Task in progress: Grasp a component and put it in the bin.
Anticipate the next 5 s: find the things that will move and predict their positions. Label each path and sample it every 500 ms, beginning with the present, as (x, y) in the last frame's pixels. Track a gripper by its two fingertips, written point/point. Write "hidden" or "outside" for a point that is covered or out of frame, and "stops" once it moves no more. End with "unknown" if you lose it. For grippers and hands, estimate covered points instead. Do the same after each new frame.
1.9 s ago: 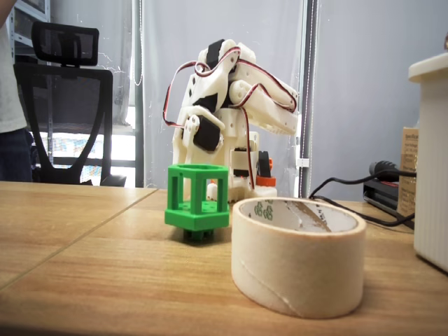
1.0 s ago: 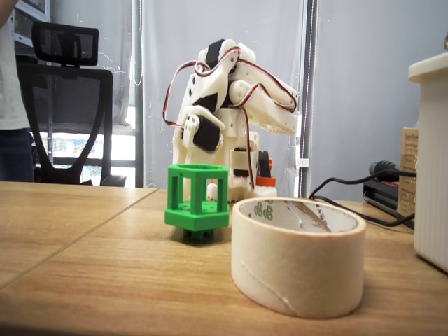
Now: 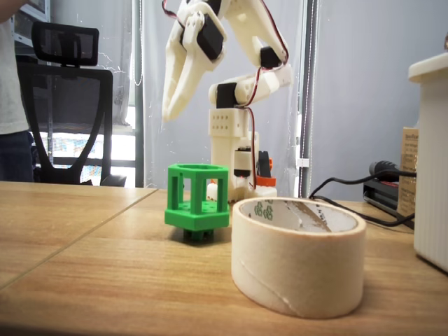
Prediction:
white robot gripper: (164, 120)/(169, 120) (178, 127)/(189, 127) (185, 132)/(198, 131) (187, 134)/(198, 134) (183, 134)/(193, 134) (185, 148)/(197, 150) (188, 151)/(202, 153) (185, 158)/(198, 163) (180, 167)/(193, 172) (175, 176)/(189, 181) (174, 187)/(189, 193)

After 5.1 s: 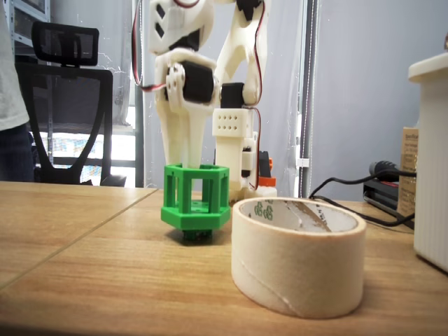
green hexagonal plastic component: (195, 203) (195, 203) (192, 185) (209, 118) (284, 89) (302, 132) (307, 158) (304, 174) (300, 190) (297, 203) (297, 202)
white robot gripper: (174, 190)/(190, 197) (175, 194)/(186, 200) (168, 178)/(177, 182) (178, 121)/(190, 120) (246, 108)/(262, 98) (255, 146)/(274, 139) (257, 168)/(279, 165) (257, 171)/(284, 169) (257, 175)/(289, 174) (256, 175)/(293, 177) (253, 167)/(290, 171)

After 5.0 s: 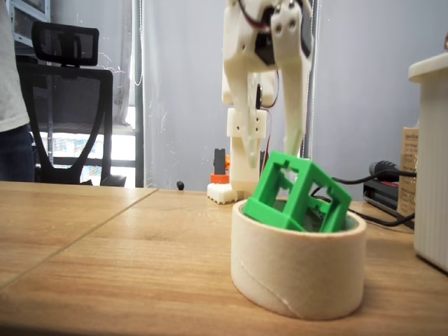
white robot gripper: (253, 167)/(290, 171) outside outside (148, 7)/(152, 9) (140, 89)/(143, 92) (153, 145)/(156, 148) (158, 181)/(162, 184) (160, 193)/(165, 196) (160, 194)/(165, 197) (161, 195)/(165, 198) (162, 198)/(167, 202)

